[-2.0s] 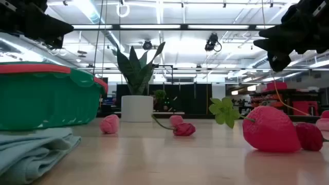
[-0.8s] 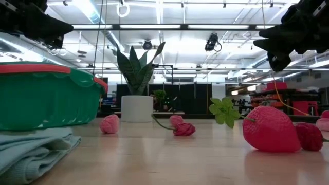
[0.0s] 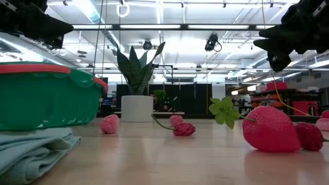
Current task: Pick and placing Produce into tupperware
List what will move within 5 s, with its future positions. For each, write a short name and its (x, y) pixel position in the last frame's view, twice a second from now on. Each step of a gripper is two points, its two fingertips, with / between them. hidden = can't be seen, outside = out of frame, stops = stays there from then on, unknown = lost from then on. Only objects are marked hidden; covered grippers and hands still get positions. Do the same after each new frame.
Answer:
robot's left gripper: (72, 28)/(71, 27) (73, 7)/(73, 6) (74, 7)/(72, 5) (77, 12)/(72, 4) (79, 14)/(73, 6) (79, 15)/(74, 7) stops
robot's right gripper: (258, 34)/(253, 42) (258, 34)/(253, 42) (258, 34)/(253, 42) (258, 17)/(252, 27) outside/(250, 0) (256, 31)/(255, 37) (300, 75)/(295, 77) outside/(323, 86) outside (325, 113)/(315, 108) outside/(327, 109)

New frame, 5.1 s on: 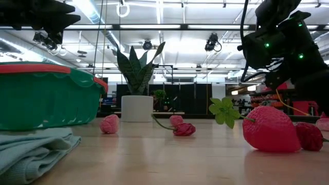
small red toy fruit: (327, 116) hidden hidden (309, 119) (292, 113) (252, 96) (213, 80) (154, 70) (95, 60) hidden hidden
robot's left gripper: (79, 17)/(74, 9) (79, 17)/(75, 9) (79, 19)/(75, 11) (79, 19)/(75, 12) (79, 19)/(75, 12) (79, 17)/(75, 10) (79, 15)/(75, 8) (81, 13)/(76, 5) (82, 13)/(79, 6) outside outside
robot's right gripper: outside outside outside outside outside (309, 127)/(317, 122) (201, 79)/(210, 85) (132, 49)/(140, 60) (70, 52)/(82, 62) (59, 40)/(71, 50) (43, 61)/(55, 71)

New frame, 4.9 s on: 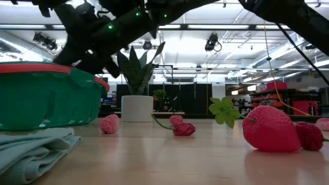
small red toy fruit: hidden hidden (54, 109) (24, 117) (5, 121) stops
pink toy berry: (109, 124) (109, 124) (109, 124) (109, 124) (109, 124) (109, 124) (109, 124) (110, 124) (109, 124) (106, 124) (89, 101)
robot's left gripper: outside outside outside outside outside (126, 1)/outside (113, 65)/(106, 55) (112, 116)/(105, 113) (120, 117)/(115, 115) (111, 131)/(104, 132) (109, 85)/(107, 84)
robot's right gripper: (50, 64)/(63, 73) (47, 71)/(59, 79) (50, 76)/(63, 83) (110, 21)/(118, 35) (169, 1)/(177, 7) (204, 21)/(213, 23) (214, 17)/(223, 22) (214, 17)/(223, 22) (214, 17)/(223, 22) (212, 15)/(221, 21) (211, 15)/(221, 21)

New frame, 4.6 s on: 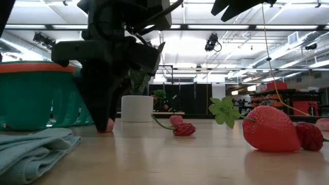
pink toy berry: (105, 124) (85, 96) (66, 68) hidden hidden hidden hidden hidden hidden hidden hidden
pink toy berry: (176, 121) (176, 121) (176, 121) (176, 121) (176, 121) (176, 121) (176, 121) (176, 121) (176, 121) (178, 122) (136, 93)
robot's left gripper: (110, 131)/(105, 132) (116, 62)/(115, 61) (72, 35)/(70, 34) (55, 84)/(45, 84) (97, 33)/(87, 26) (105, 20)/(95, 14) (105, 20)/(96, 13) (106, 19)/(96, 13) (106, 19)/(96, 13) (124, 4)/outside outside
robot's right gripper: (212, 15)/(221, 21) (211, 15)/(221, 21) (216, 7)/(225, 16) (211, 7)/(221, 17) (171, 82)/(183, 83) (169, 111)/(181, 110) (162, 123)/(174, 121) (162, 112)/(173, 110) (165, 117)/(175, 114) (175, 130)/(187, 127) (141, 110)/(143, 110)

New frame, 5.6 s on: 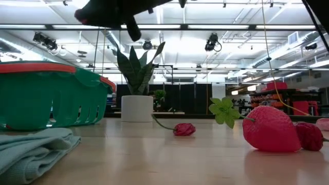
pink toy berry: (82, 18) hidden (78, 116) (76, 118) stops
robot's right gripper: (77, 15)/(82, 20) (80, 63)/(88, 69) (125, 32)/(131, 42) outside outside outside outside outside outside outside (231, 77)/(245, 84)

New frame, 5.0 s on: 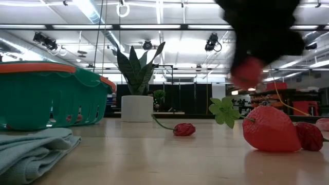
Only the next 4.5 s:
small red toy fruit: (5, 121) (5, 121) (5, 121) hidden hidden hidden (2, 111) stops
round red toy fruit: (247, 73) (125, 37) (71, 67) (54, 107) (53, 110) (52, 112) stops
robot's left gripper: outside outside outside outside outside (148, 22)/(145, 15) (172, 49)/(169, 41) (177, 99)/(180, 102) (182, 114)/(202, 121) (181, 133)/(203, 141)
robot's right gripper: (231, 77)/(245, 84) (109, 25)/(121, 41) (54, 60)/(72, 70) (57, 40)/(76, 51) outside/(195, 1) outside outside outside outside outside

